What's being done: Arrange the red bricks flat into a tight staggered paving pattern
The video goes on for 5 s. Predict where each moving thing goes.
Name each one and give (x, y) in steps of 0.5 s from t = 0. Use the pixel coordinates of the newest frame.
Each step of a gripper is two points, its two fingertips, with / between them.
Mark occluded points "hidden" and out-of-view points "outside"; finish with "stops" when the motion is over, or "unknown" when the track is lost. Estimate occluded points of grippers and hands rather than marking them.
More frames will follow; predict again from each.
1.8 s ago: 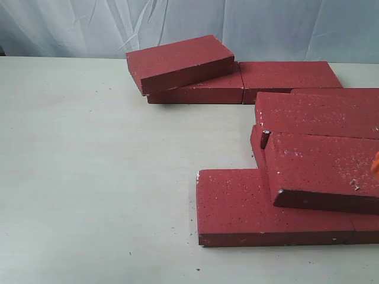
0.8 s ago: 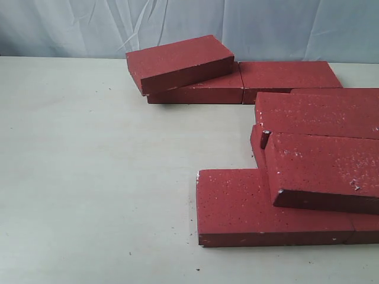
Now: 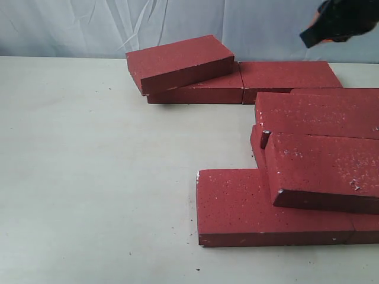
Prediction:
red brick: (324, 121) (324, 121) (324, 121) (324, 121) (325, 111) (325, 88) (301, 72) (203, 97) (163, 127) (159, 140) (159, 140)
robot's right gripper: (306, 37)/(306, 37) outside outside (373, 113)/outside (366, 115)/outside (371, 94)/outside (372, 47)/outside (231, 66)/(239, 70) (206, 102)/(215, 106) (202, 85)/(220, 92) (190, 46)/(191, 46)

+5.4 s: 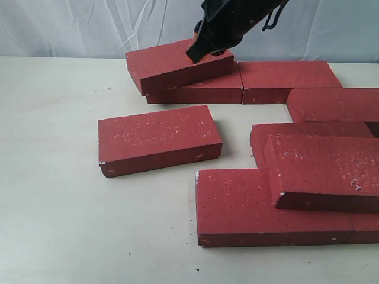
red brick: (159, 140) (159, 140) (159, 140) (159, 140) (159, 140) (159, 139) (159, 130) (165, 122) stops
robot's left gripper: outside outside (35, 131)/(35, 131) (69, 143)/(69, 143) (86, 153)/(86, 153) (96, 145)/(96, 145) (93, 140)/(93, 140) (91, 134)/(92, 134) (100, 132)/(100, 132) (106, 123)/(107, 123) (110, 112)/(110, 112)
robot's right gripper: (191, 58)/(191, 58) (222, 91)/(222, 91) (193, 122)/(193, 121) (167, 161)/(167, 160) (151, 182)/(151, 182) (150, 168)/(150, 168) (151, 155)/(151, 155) (154, 151)/(154, 151) (209, 127)/(209, 127) (222, 115)/(222, 115) (222, 118)/(222, 118)

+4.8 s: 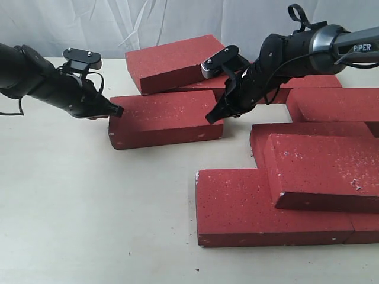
red brick: (166, 119) (164, 120) (164, 120) (164, 120) (164, 120) (164, 120) (168, 118) (174, 116) (180, 113) (185, 113) (192, 113)
robot's left gripper: (110, 114)/(110, 115) (109, 112)/(109, 112) (106, 116)/(106, 116) (102, 124)/(103, 124) (104, 131)/(104, 131) (106, 129)/(106, 129) (117, 121)/(117, 121) (114, 119)/(114, 119) (113, 117)/(113, 117) (127, 116)/(127, 116) (138, 118)/(138, 118)
robot's right gripper: (222, 115)/(222, 115) (226, 115)/(226, 114) (197, 123)/(197, 122) (174, 145)/(174, 144) (171, 152)/(171, 152) (174, 158)/(174, 158) (169, 142)/(170, 142) (180, 138)/(180, 138) (213, 128)/(213, 128) (220, 121)/(220, 121) (215, 124)/(216, 124)

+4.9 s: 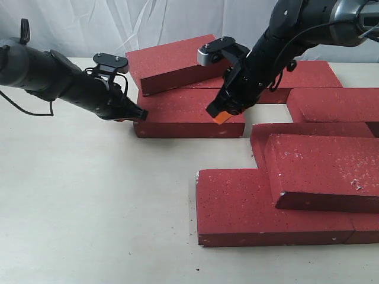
red brick: (189, 113) (198, 114) (203, 114) (204, 114) (205, 113) (206, 113) (209, 113) (220, 113) (229, 114) (236, 114) (241, 114)
robot's left gripper: (137, 117)/(137, 117) (146, 120)/(146, 120) (150, 120)/(150, 120) (141, 117)/(141, 118) (150, 122)/(150, 122) (151, 121)/(152, 121) (156, 121)/(156, 121) (163, 119)/(163, 119) (177, 121)/(177, 121) (182, 117)/(182, 117) (187, 117)/(187, 118)
robot's right gripper: (216, 121)/(216, 121) (218, 137)/(218, 137) (213, 135)/(213, 135) (207, 139)/(208, 139) (208, 130)/(209, 130) (211, 128)/(211, 128) (223, 126)/(223, 125) (223, 125)/(224, 125) (225, 126)/(225, 126) (227, 126)/(227, 126) (254, 111)/(254, 111)

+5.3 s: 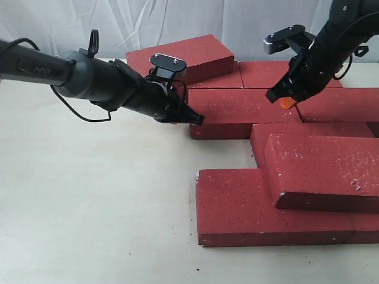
red brick: (339, 173) (339, 173) (339, 173) (339, 173) (339, 173) (339, 173) (339, 173) (339, 173) (334, 170) (323, 154) (274, 137)
robot's left gripper: (189, 117)/(189, 117) (193, 116)/(193, 117) (189, 118)/(190, 118) (179, 113)/(179, 113) (167, 111)/(167, 112) (211, 130)/(211, 130) (246, 164)/(246, 164) (264, 173)/(264, 173) (266, 167)/(266, 167) (260, 165)/(260, 165) (215, 113)/(215, 113)
robot's right gripper: (283, 108)/(284, 107) (288, 97)/(289, 97) (288, 95)/(288, 95) (284, 90)/(284, 90) (281, 91)/(281, 91) (332, 85)/(332, 85) outside outside outside outside (349, 116)/(349, 116)

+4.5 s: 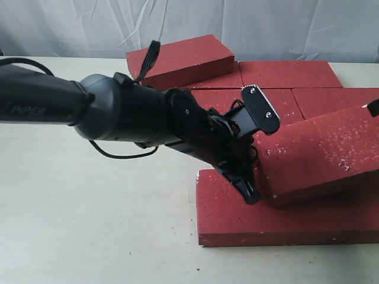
red brick: (326, 155) (277, 138) (228, 121) (162, 120) (122, 127) (106, 136) (113, 146) (117, 151) (117, 151) (120, 152) (125, 156)
robot's left gripper: (261, 165)/(261, 165) (218, 118)/(219, 118) (165, 98)/(165, 98) (103, 101)/(104, 101) (54, 117)/(54, 117) (51, 137)/(51, 137) (51, 141)/(51, 141) (37, 124)/(37, 124) (54, 123)/(54, 123) (65, 134)/(65, 134) (69, 138)/(69, 138)
robot's right gripper: outside (352, 116)/(352, 116) (302, 110)/(302, 110) (232, 118)/(232, 118) (184, 123)/(184, 123) (178, 128)/(178, 128) (185, 128)/(185, 128) (204, 143)/(204, 143) (185, 129)/(185, 129) (188, 139)/(188, 139) (190, 144)/(190, 144)

